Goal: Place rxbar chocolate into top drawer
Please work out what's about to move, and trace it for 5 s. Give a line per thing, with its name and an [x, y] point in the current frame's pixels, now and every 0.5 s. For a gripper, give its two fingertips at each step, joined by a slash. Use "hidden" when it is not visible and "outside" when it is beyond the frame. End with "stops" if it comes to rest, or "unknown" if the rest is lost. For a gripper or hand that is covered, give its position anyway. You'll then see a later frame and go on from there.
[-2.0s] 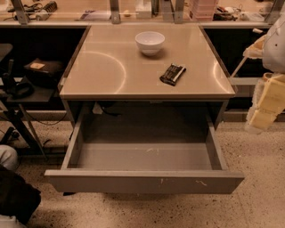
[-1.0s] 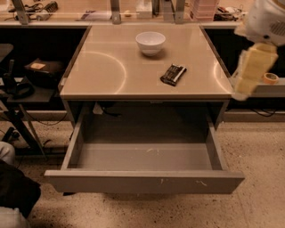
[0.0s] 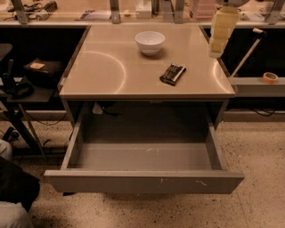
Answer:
robot gripper: [214, 56]/[219, 9] [226, 55]/[231, 12] [228, 62]/[238, 19] [207, 69]/[220, 34] [191, 71]/[202, 40] [190, 76]/[204, 46] [190, 81]/[205, 53] [185, 85]/[193, 61] [183, 81]/[185, 56] [179, 78]/[183, 53] [173, 74]/[183, 47]

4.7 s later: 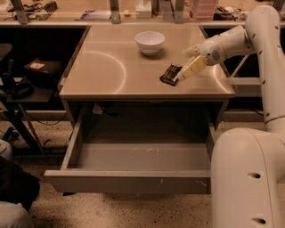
black chocolate rxbar: [173, 74] [173, 74] [173, 74] [173, 74] [173, 74] [173, 74] [173, 73] [173, 72] [177, 69] [187, 59] [204, 41]
robot gripper: [178, 78]/[183, 53] [170, 72]/[183, 45] [170, 75]/[184, 48] [175, 83]/[185, 57] [174, 85]/[184, 59] [171, 83]/[181, 59] [170, 81]/[178, 61] [170, 80]/[176, 63] [175, 75]/[181, 60] [185, 67]/[191, 50] [201, 53]/[206, 27]

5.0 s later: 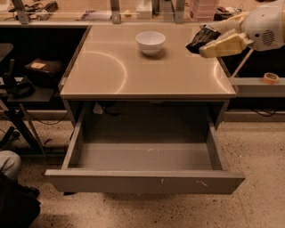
black chocolate rxbar: [204, 41] [202, 50] [199, 63] [197, 82] [199, 112] [182, 119] [156, 138] [131, 155] [138, 145] [156, 130] [168, 131]
robot gripper: [201, 53]/[206, 27] [199, 62]/[205, 37] [194, 75]/[203, 48] [191, 96]/[202, 66] [191, 127]/[205, 96] [174, 134]/[187, 105] [148, 152]/[162, 123] [124, 168]/[138, 140] [131, 156]/[145, 132] [149, 138]/[163, 121] [161, 138]/[174, 122]

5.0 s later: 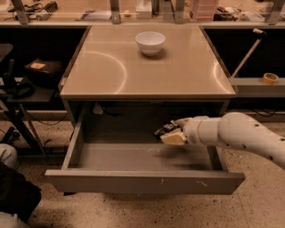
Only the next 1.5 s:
black chocolate rxbar: [168, 131] [158, 141] [155, 144] [155, 144]
robot gripper: [161, 138]/[174, 122] [153, 149]/[164, 130] [150, 153]/[161, 133] [150, 153]/[161, 133]

